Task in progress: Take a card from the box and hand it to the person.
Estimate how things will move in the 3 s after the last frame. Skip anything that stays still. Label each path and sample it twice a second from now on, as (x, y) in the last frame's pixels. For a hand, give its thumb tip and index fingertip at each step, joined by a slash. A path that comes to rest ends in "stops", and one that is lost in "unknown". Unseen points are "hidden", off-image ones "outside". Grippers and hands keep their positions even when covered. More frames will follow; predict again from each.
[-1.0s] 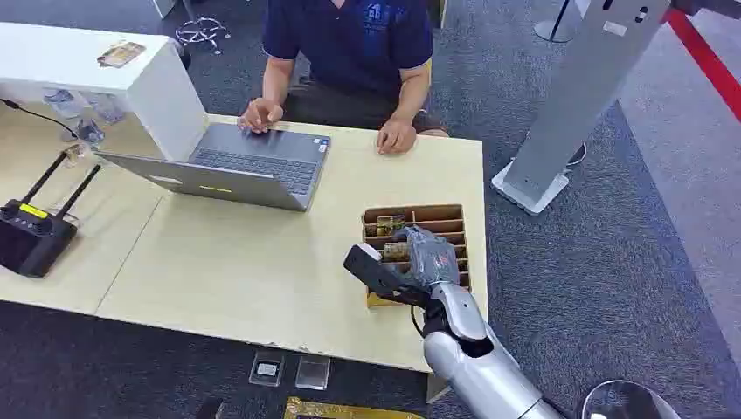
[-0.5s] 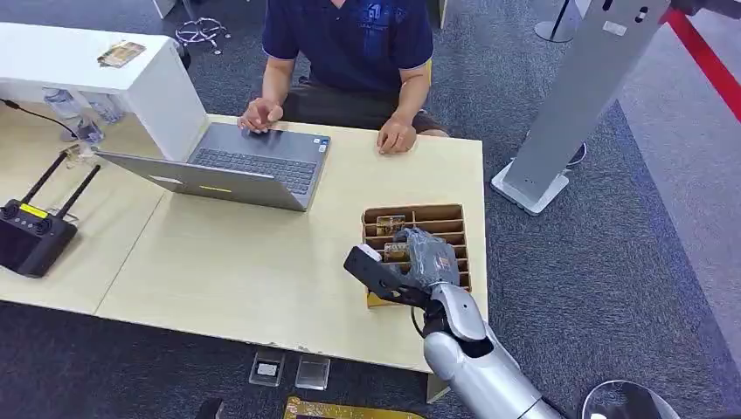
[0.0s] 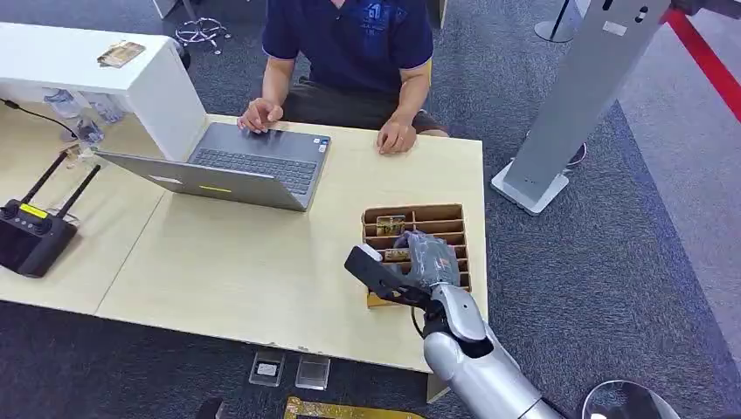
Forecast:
small gold card: (397, 255) (397, 258) (413, 231) (430, 205) (429, 175) (430, 170) (431, 168)
robot hand: (399, 262)/(396, 245) (399, 263)/(401, 251) (415, 236)/(416, 225) (430, 209)/(431, 199) (428, 180)/(429, 170) (429, 175)/(430, 165) (429, 172)/(431, 162)
human hand on the right: (379, 145)/(383, 152) (379, 145)/(382, 153) (396, 147)/(410, 164) (413, 149)/(438, 175) (413, 163)/(429, 179) (413, 175)/(428, 184) (414, 174)/(428, 182)

